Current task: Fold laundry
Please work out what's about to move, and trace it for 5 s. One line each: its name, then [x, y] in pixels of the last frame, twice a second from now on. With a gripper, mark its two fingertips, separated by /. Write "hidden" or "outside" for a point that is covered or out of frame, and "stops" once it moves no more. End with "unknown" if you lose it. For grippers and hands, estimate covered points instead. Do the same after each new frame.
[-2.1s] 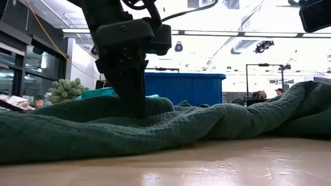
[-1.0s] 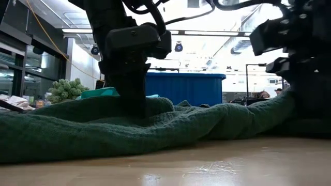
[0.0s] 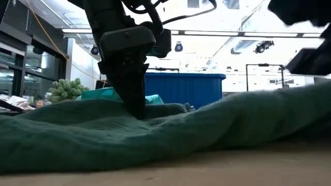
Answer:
dark green button shirt: [178, 130] [182, 130] [176, 135] [173, 135] [173, 135] [173, 135] [174, 131] [175, 126] stops
left gripper: [143, 120]/[139, 119] [143, 118]/[139, 116] [141, 119]/[137, 118] [138, 122]/[133, 119] [150, 98]/[142, 92] [172, 94]/[132, 85] [160, 102]/[123, 94] [139, 111]/[116, 107] [137, 97]/[108, 90] [134, 78]/[90, 73] [122, 76]/[70, 73]
right gripper: outside outside outside outside [305, 94]/[282, 70] [299, 108]/[289, 99] [281, 112]/[280, 108] [261, 112]/[267, 110] [239, 96]/[268, 89] [251, 73]/[295, 64] outside

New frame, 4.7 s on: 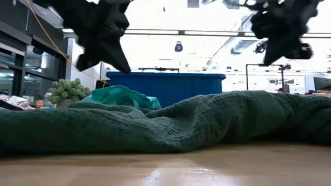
dark green button shirt: [176, 124] [176, 124] [176, 124] [176, 124] [176, 124] [176, 124] [176, 124] [178, 124] [185, 124] stops
left gripper: [129, 73]/[80, 71] [118, 79]/[64, 75] [112, 83]/[56, 78] [124, 87]/[76, 75] [119, 94]/[95, 79] [110, 99]/[111, 89] [125, 104]/[120, 101] [132, 119]/[127, 118] [140, 128]/[135, 126] [138, 123]/[126, 118] [146, 102]/[100, 80]

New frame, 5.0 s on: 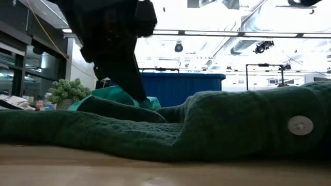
dark green button shirt: [186, 125] [186, 125] [199, 118] [194, 119] [194, 119] [194, 119] [194, 120] [192, 122] [185, 129] [179, 136] [175, 139]
left gripper: [146, 102]/[100, 80] [172, 125]/[127, 110] [175, 122]/[146, 115] [149, 91]/[132, 76] [87, 92]/[92, 76] [56, 83]/[53, 76] [66, 103]/[28, 102] [71, 115]/[13, 118] outside outside outside
right gripper: outside [313, 121]/[326, 114] [253, 119]/[274, 111] [257, 70]/[288, 44] [295, 40]/[327, 19] [307, 36]/[330, 23] [316, 35]/[330, 27] [321, 34]/[330, 30] outside outside outside

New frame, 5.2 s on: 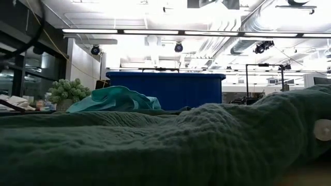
dark green button shirt: [175, 139] [175, 139] [174, 138] [174, 139] [174, 139] [174, 139] [176, 138] [180, 135] [184, 132] stops
left gripper: outside outside [3, 113]/[0, 108] outside outside [117, 93]/[61, 83] [196, 99]/[136, 99] [183, 97]/[134, 88] [173, 96]/[131, 79] outside outside

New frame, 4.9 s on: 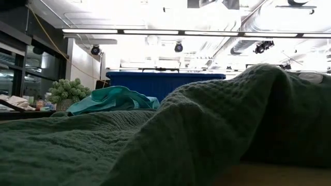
dark green button shirt: [184, 132] [184, 132] [178, 131] [171, 122] [163, 112] [155, 103] [168, 90] [168, 108] [168, 105] [165, 103] [165, 103]

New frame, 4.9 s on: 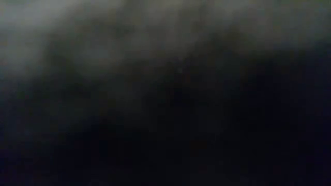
dark green button shirt: [165, 103] [165, 103] [165, 103] [165, 103] [165, 101] [186, 135] stops
left gripper: outside outside outside outside outside [127, 116]/[122, 114] [137, 90]/[114, 93] [146, 65]/[106, 71] [154, 56]/[116, 65] [162, 58]/[138, 69] [169, 60]/[160, 73]
right gripper: outside outside outside outside outside [248, 106]/[253, 106] [255, 97]/[266, 94] [261, 89]/[279, 82] [262, 88]/[281, 82] [258, 93]/[275, 89] [254, 98]/[269, 96]

